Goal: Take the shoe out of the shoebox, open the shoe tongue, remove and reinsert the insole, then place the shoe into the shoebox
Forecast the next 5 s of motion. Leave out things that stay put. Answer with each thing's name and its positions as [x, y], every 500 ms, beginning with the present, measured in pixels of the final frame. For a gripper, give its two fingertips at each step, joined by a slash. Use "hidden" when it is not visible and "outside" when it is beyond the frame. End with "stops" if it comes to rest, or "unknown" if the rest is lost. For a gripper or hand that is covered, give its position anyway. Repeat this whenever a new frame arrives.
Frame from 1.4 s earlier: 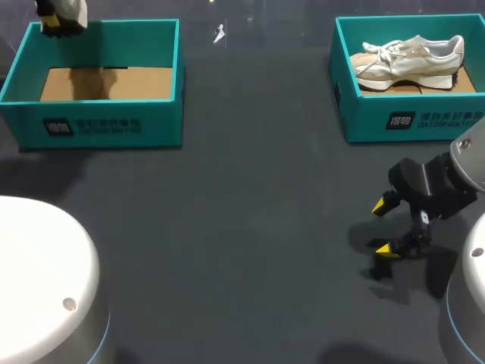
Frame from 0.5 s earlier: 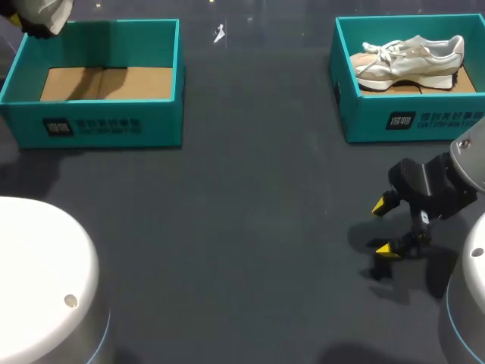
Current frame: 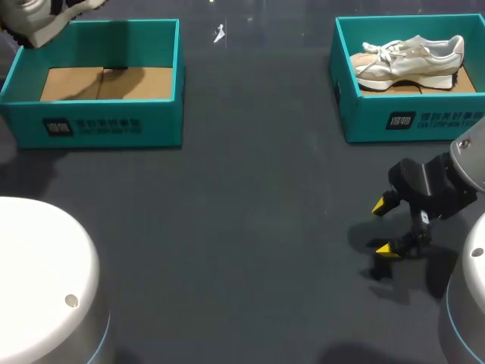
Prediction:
white and black sneaker: [53, 9] [61, 19] [68, 28] [74, 45] [77, 59] [81, 67] [87, 76] [94, 86] [99, 92] [102, 95] [102, 96]
robot's left gripper: [6, 26]/outside [12, 28]/[5, 28] outside [8, 48]/[1, 47] [9, 59]/[2, 58] [12, 68]/[6, 67] [22, 78]/[16, 76] [31, 84]/[25, 83] [36, 96]/[30, 94] [41, 101]/[35, 99] [43, 104]/[37, 102]

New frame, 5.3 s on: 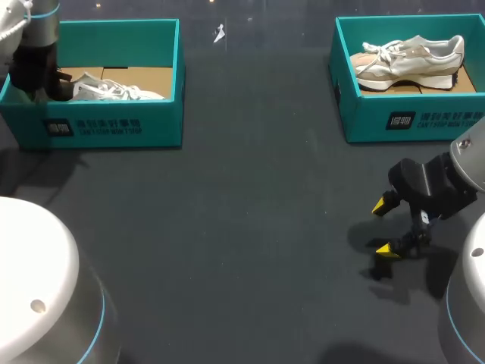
robot's left gripper: [50, 102]/[34, 98] [56, 83]/[29, 78] [46, 65]/[6, 59] [23, 46]/outside [10, 32]/outside stops
robot's right gripper: [380, 254]/[376, 218] [380, 254]/[376, 218] [380, 254]/[376, 218] [380, 254]/[376, 218] [380, 254]/[376, 218] [384, 192]/[392, 160] [405, 140]/[416, 112] [416, 118]/[433, 92] [435, 73]/[458, 55] [432, 62]/[461, 48] [433, 35]/[467, 27]

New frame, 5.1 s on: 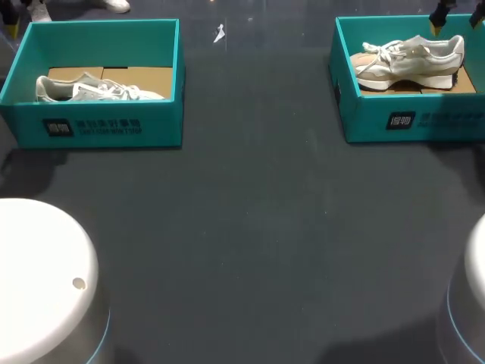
white and beige sneaker: [408, 64] [408, 64] [408, 64] [408, 64] [408, 64] [408, 64] [408, 64] [408, 64] [407, 63] [406, 59] [414, 46]
robot's right gripper: [435, 33]/[469, 25] [443, 30]/[477, 24] [445, 33]/[478, 27] [444, 41]/[477, 36] [448, 46]/[473, 43] [447, 54]/[471, 51] [445, 62]/[468, 59] [442, 67]/[464, 65] [449, 68]/[457, 67] [454, 59]/[461, 59] [467, 46]/[474, 45]

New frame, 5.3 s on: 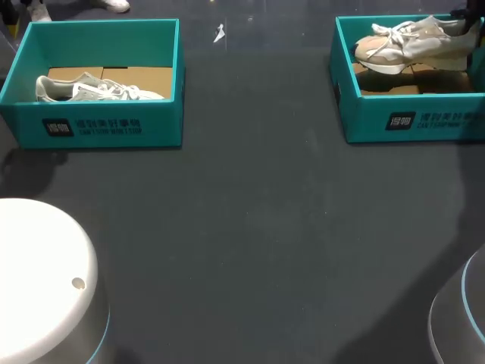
white and beige sneaker: [417, 45] [424, 38] [426, 14] [413, 19] [401, 25] [382, 50] [360, 87] [338, 125] [319, 154] [302, 177] [285, 201]
robot's right gripper: [470, 47]/[477, 46] [482, 37]/outside outside outside [472, 5]/[482, 3] [456, 47]/[466, 45] [434, 86]/[444, 84] [412, 120]/[422, 118] [405, 130]/[414, 129] [385, 161]/[395, 160] [357, 193]/[366, 192]

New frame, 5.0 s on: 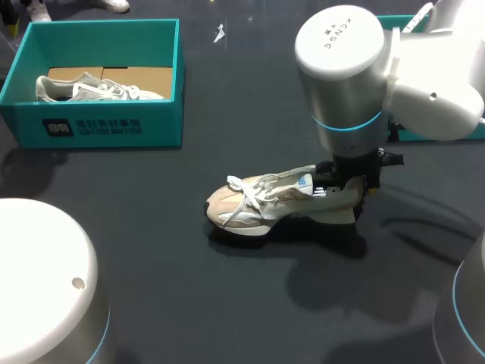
white and beige sneaker: [285, 201] [280, 210] [276, 218] [271, 227] stops
robot's right gripper: [357, 193]/[366, 192] [346, 212]/[355, 212] [340, 222]/[348, 221] [339, 225]/[347, 225] [338, 224]/[351, 223] [317, 205]/[359, 201] [334, 186]/[373, 171] [356, 184]/[380, 162] [387, 190]/[398, 162] [402, 206]/[408, 171] [410, 213]/[413, 177]

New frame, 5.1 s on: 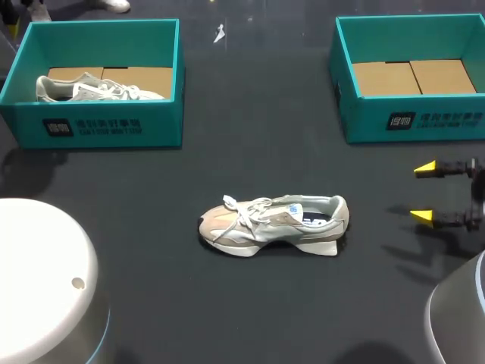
robot's right gripper: [410, 215]/[414, 178] [415, 226]/[417, 190] [415, 232]/[415, 198] [403, 237]/[403, 202] [392, 237]/[393, 201] [384, 240]/[383, 204] [367, 243]/[366, 208] [353, 242]/[353, 208] [344, 243]/[344, 210] [336, 244]/[336, 211] [329, 244]/[329, 210]

